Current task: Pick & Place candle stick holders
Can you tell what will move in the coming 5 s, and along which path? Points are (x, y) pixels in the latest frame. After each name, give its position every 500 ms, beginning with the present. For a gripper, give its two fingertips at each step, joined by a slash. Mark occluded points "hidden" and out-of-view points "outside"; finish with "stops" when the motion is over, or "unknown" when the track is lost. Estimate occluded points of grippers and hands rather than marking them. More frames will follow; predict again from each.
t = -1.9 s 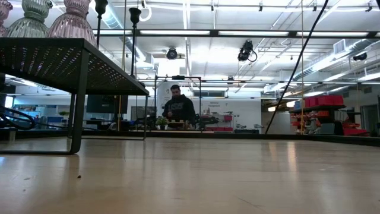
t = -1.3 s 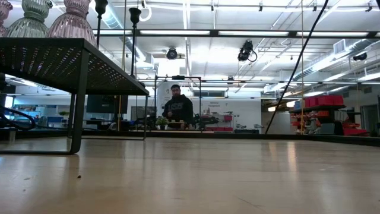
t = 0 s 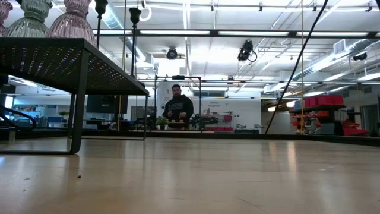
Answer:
leafy plant in white pot: hidden (74, 0) (77, 3) (87, 11) (96, 19) (101, 26) (103, 32) (104, 37) (104, 37) (105, 36) (105, 33)
robot's left gripper: outside outside (53, 8)/outside (64, 8)/outside (80, 28)/(61, 4) (85, 47)/(71, 24) (85, 48)/(72, 25) (83, 56)/(70, 30) (82, 55)/(70, 31) (83, 52)/(71, 28) (85, 48)/(71, 23)
robot's right gripper: outside outside outside outside outside outside outside outside outside outside (111, 13)/(119, 25)

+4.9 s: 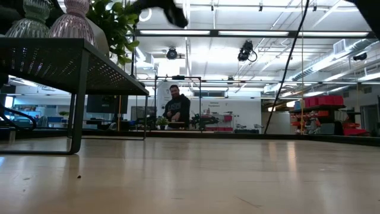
leafy plant in white pot: (105, 33) (105, 33) (103, 32) (100, 32) (97, 32) (87, 29) (84, 29) stops
robot's left gripper: (85, 48)/(72, 23) (84, 47)/(70, 22) (83, 47)/(68, 21) (84, 48)/(67, 20) (84, 50)/(67, 21) (81, 41)/(62, 10) (76, 24)/outside (73, 5)/outside outside outside outside
robot's right gripper: outside/(126, 7) (113, 40)/(119, 46) (109, 52)/(109, 53) (102, 55)/(102, 55) (101, 54)/(101, 54) (101, 54)/(101, 54) (96, 48)/(96, 48) (96, 46)/(96, 46) (112, 25)/(112, 25) outside outside

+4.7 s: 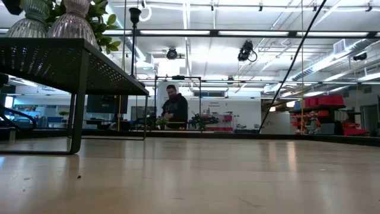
robot's left gripper: outside outside outside (58, 9)/outside (65, 25)/(58, 2) (63, 19)/outside (64, 15)/outside (23, 67)/(16, 52) (51, 38)/(43, 15) (95, 7)/outside outside
robot's right gripper: outside outside outside outside (284, 27)/(283, 28) (283, 23)/(283, 24) (283, 24)/(283, 25) (285, 24)/(284, 25) (291, 15)/(291, 16) (296, 11)/(295, 12) (296, 13)/(296, 14)

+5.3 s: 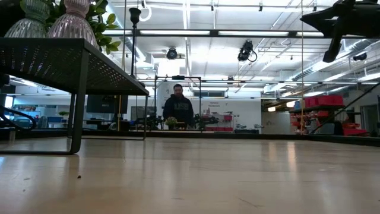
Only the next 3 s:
robot's right gripper: (299, 17)/(299, 18) (312, 9)/(312, 10) (325, 9)/(325, 10) (328, 16)/(328, 17) stops

